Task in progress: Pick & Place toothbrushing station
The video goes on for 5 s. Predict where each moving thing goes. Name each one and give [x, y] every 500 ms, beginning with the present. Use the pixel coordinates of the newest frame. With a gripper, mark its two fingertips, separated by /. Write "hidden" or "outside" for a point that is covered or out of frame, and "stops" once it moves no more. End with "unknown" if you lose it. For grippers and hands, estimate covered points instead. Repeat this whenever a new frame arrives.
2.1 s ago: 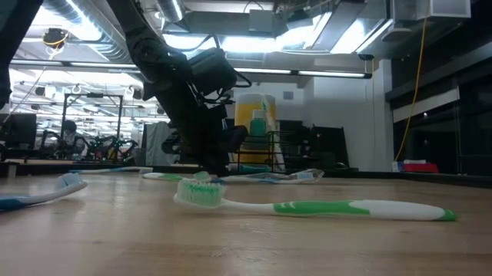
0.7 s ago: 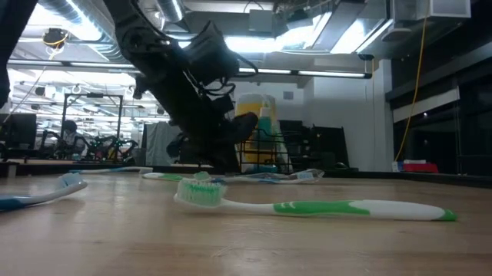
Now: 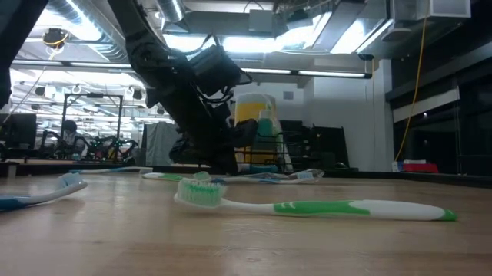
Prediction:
green and white toothbrush: [177, 177] [177, 177] [177, 177] [177, 177] [177, 177] [173, 177] [163, 176] [177, 161] [229, 108] [276, 77] [293, 90]
robot's left gripper: [230, 172]/[235, 171] [225, 173]/[231, 172] [211, 174]/[216, 174] [207, 144]/[210, 145] [191, 154]/[187, 157] [204, 165]/[200, 170] [207, 176]/[206, 179] [225, 158]/[225, 158] [268, 43]/[268, 42] [274, 40]/[274, 40] [294, 55]/[294, 55]

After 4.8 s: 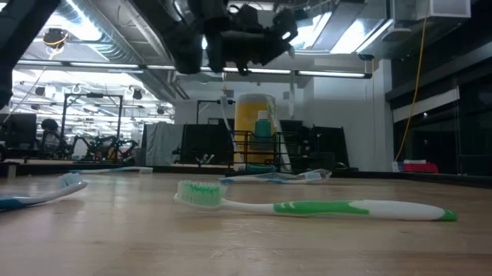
green and white toothbrush: [292, 86] [294, 95] [293, 94] [292, 117] [291, 133] stops
robot's left gripper: [290, 46]/[290, 46] [291, 61]/[291, 61] [291, 60]/[291, 60] [293, 70]/[293, 70] [292, 71]/[298, 68] [283, 24]/[291, 23] outside outside outside outside outside
robot's right gripper: outside outside outside outside outside outside [375, 84]/[383, 98] [331, 124]/[339, 134] [316, 137]/[324, 147] [305, 125]/[313, 135] [330, 148]/[325, 146]

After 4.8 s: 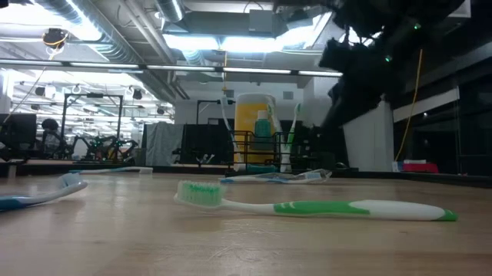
plastic-wrapped blue toothbrush: [275, 178] [274, 178] [277, 168] [284, 143] [291, 119] [277, 105] [259, 93] [256, 80] [249, 82] [237, 93] [237, 104]
robot's right gripper: [321, 133]/[319, 133] [323, 169]/[320, 164] [322, 182]/[320, 177] [326, 169]/[326, 169] [317, 66]/[317, 66] [278, 65]/[278, 65] [266, 49]/[266, 49] [262, 42]/[262, 42] [256, 46]/[256, 46] [248, 54]/[248, 54] [247, 58]/[247, 58]

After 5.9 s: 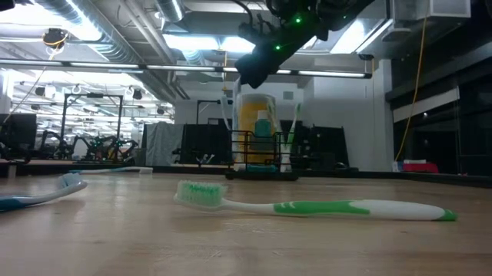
teal and white toothbrush: [111, 170] [111, 170] [111, 170] [111, 170] [111, 170] [111, 170] [111, 170] [111, 170] [111, 170] [137, 153] [162, 136]
robot's left gripper: outside outside outside outside outside [161, 82]/[165, 82] [151, 143]/[153, 145] [146, 159]/[147, 162] [146, 164]/[149, 167] [146, 173]/[147, 174] [196, 113]/[197, 112]
robot's right gripper: [240, 84]/[240, 83] [239, 86]/[242, 84] [253, 94]/[258, 87] [283, 8]/[288, 12] outside outside outside outside outside outside outside

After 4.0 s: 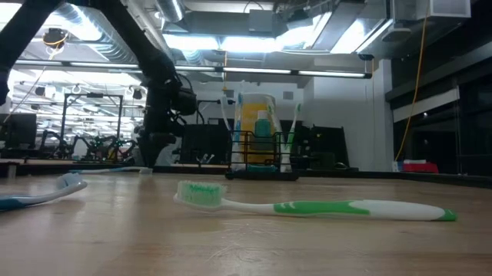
teal and white toothbrush: [111, 170] [137, 153] [162, 136] [228, 87] [234, 103] [232, 126] [231, 133] stops
robot's left gripper: [146, 164]/[149, 167] [146, 173]/[147, 174] [196, 113]/[197, 112] [229, 45]/[230, 44] [234, 62]/[235, 60] [238, 77]/[241, 75] [232, 65]/[241, 58] [144, 83]/[154, 74] [64, 117]/[89, 101] [55, 163]/[86, 150] [55, 198]/[87, 187]

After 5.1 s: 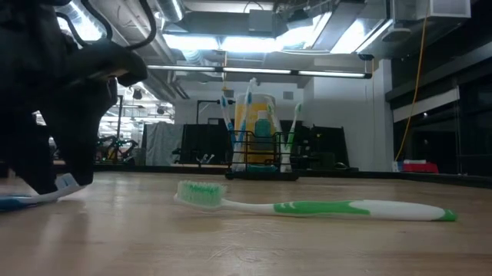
blue and white toothbrush: [27, 199] [85, 181] [161, 125] [217, 84] [233, 88] [238, 100] [237, 98] [235, 117] [234, 125] [234, 129] [234, 133]
robot's left gripper: [57, 202]/[88, 192] [127, 174]/[127, 174] [196, 86]/[196, 86] [218, 42]/[218, 42] [234, 53]/[234, 53] [237, 69]/[237, 69] [236, 63]/[236, 63] [237, 78]/[237, 78] [240, 99]/[240, 99] [237, 96]/[243, 97] [217, 35]/[224, 36]

